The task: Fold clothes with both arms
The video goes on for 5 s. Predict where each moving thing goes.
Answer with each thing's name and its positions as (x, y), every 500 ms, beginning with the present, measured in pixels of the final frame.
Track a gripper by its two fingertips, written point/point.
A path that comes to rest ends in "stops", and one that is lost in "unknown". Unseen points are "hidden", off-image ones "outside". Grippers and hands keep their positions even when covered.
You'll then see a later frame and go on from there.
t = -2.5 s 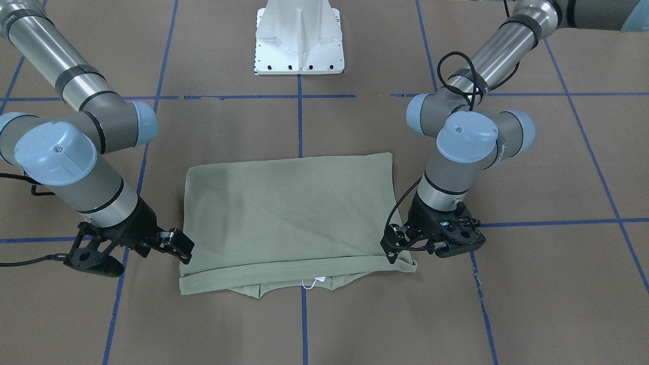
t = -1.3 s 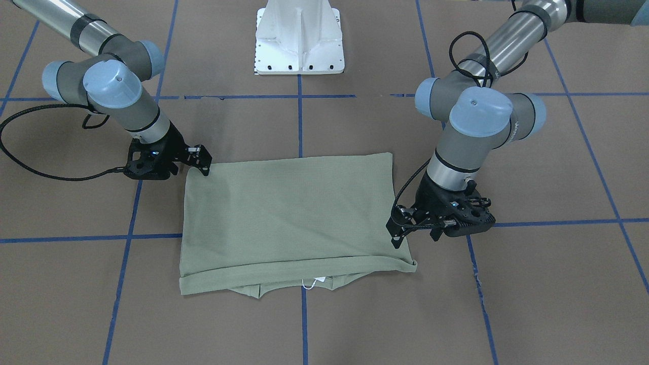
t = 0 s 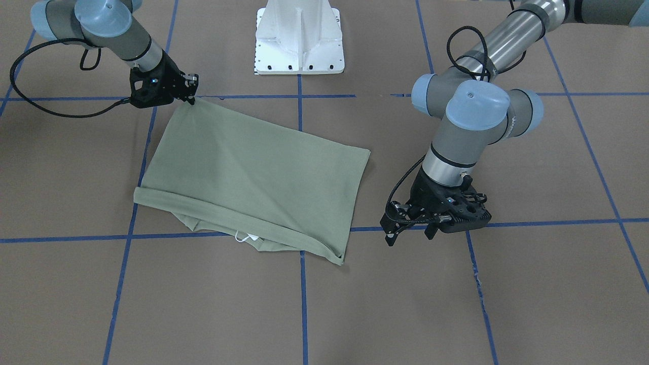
green shirt: (256, 180) (246, 164) (237, 148) (229, 135) (229, 135) (237, 142) (251, 156) (266, 171) (276, 184) (282, 195) (288, 207)
robot's left gripper: (426, 238)/(389, 243) (424, 234)/(387, 239) (394, 197)/(359, 199) (352, 139)/(323, 145) (344, 122)/(318, 131) (335, 127)/(325, 130) (336, 138)/(335, 138) (356, 182)/(355, 183) (366, 243)/(365, 243) (350, 286)/(349, 286) (364, 297)/(346, 299)
robot's right gripper: (193, 102)/(191, 102) (191, 49)/(188, 50) (207, 53)/(184, 59) (197, 82)/(165, 89) (185, 92)/(153, 98) (185, 93)/(153, 98) (184, 95)/(152, 100) (182, 98)/(150, 102) (181, 101)/(148, 105) (182, 103)/(150, 107) (185, 107)/(153, 111)

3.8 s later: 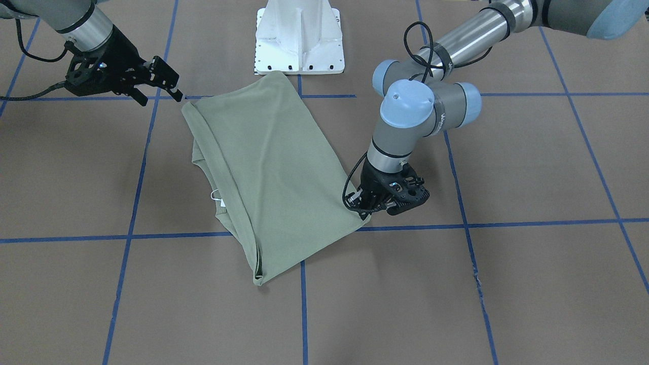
green shirt: (274, 178) (280, 190) (286, 202) (292, 213) stops
robot's left gripper: (363, 216)/(362, 216) (358, 271)/(356, 271) (352, 293)/(348, 294) (390, 297)/(355, 301) (422, 253)/(384, 253) (425, 206)/(386, 199) (421, 199)/(382, 192) stops
robot's right gripper: (180, 100)/(148, 104) (182, 102)/(150, 106) (183, 105)/(151, 109) (188, 116)/(155, 119) (219, 150)/(183, 151) (234, 183)/(195, 185) (248, 192)/(211, 194) (256, 189)/(221, 192) (253, 189)/(217, 190) (248, 188)/(213, 188) (245, 187)/(210, 187)

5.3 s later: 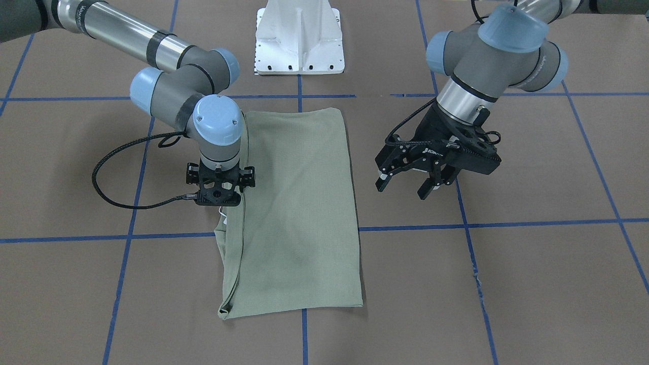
robot's left gripper: (418, 197)/(379, 189) (417, 197)/(378, 189) (415, 196)/(377, 188) (414, 196)/(376, 188) (414, 196)/(376, 188) (414, 196)/(376, 188) (415, 196)/(376, 188) (414, 196)/(376, 188) (414, 195)/(375, 187) (396, 180)/(361, 174) (367, 138)/(338, 140)
robot's right gripper: (241, 189)/(205, 188) (230, 192)/(193, 189) (211, 189)/(174, 184) (212, 188)/(174, 183) (225, 181)/(187, 178) (232, 171)/(196, 169) (228, 160)/(192, 157) (228, 148)/(193, 146) (226, 143)/(191, 141) (230, 127)/(193, 127) (238, 113)/(200, 113)

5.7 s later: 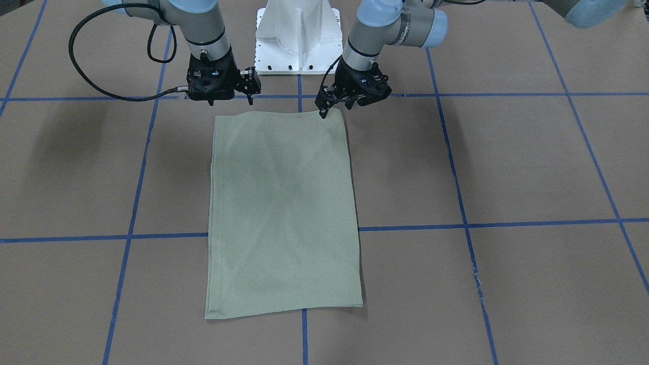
robot's left gripper: (346, 109)/(322, 117) (344, 112)/(323, 119) (342, 117)/(323, 124) (340, 120)/(326, 125) (334, 122)/(332, 123) (331, 117)/(329, 117) (330, 115)/(327, 116) stops
robot's right gripper: (250, 103)/(214, 104) (249, 104)/(213, 105) (246, 105)/(211, 106) (246, 106)/(210, 106) (248, 104)/(212, 104) (261, 97)/(228, 91) (260, 110)/(234, 95) (260, 120)/(235, 105) (263, 125)/(238, 111) (261, 125)/(237, 110) (260, 123)/(243, 113)

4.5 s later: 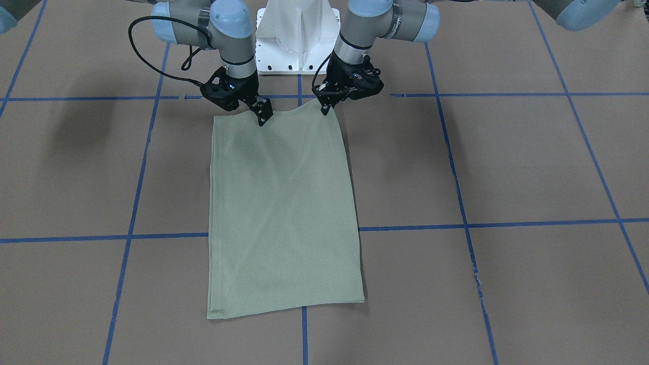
green shirt: (283, 211) (283, 209) (283, 207) (285, 188) (286, 169) (287, 165) (286, 173) (285, 184) (284, 196) (284, 204) (285, 209)
robot's left gripper: (327, 113)/(324, 114) (326, 113)/(323, 113) (326, 112)/(323, 113) (328, 108)/(325, 109) (329, 81)/(326, 81) (329, 64)/(326, 64) (328, 97)/(325, 98) (328, 146)/(325, 147) (321, 192)/(317, 193) (366, 233)/(341, 241) (403, 236)/(372, 246)
robot's right gripper: (261, 125)/(237, 110) (260, 123)/(243, 112) (255, 119)/(253, 118) (259, 112)/(257, 111) (275, 74)/(273, 73) (274, 68)/(272, 67) (264, 96)/(262, 96) (256, 155)/(254, 154) (252, 210)/(250, 208) (244, 251)/(226, 236) (244, 250)/(216, 230)

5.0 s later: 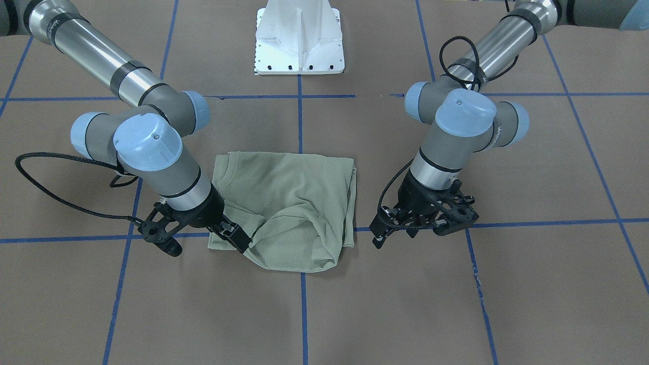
robot's left gripper: (407, 236)/(376, 245) (464, 234)/(430, 237) (476, 232)/(442, 235) (477, 232)/(443, 234) (477, 231)/(443, 233) (474, 231)/(441, 233) (473, 231)/(440, 233) (521, 223)/(487, 222) outside/(620, 205) outside outside
robot's right gripper: (244, 249)/(216, 230) (260, 241)/(228, 226) (268, 241)/(237, 225) (261, 245)/(234, 230) (245, 240)/(242, 239) (227, 249)/(224, 246) (227, 264)/(199, 243) (141, 270)/(101, 257) (34, 243)/outside outside outside

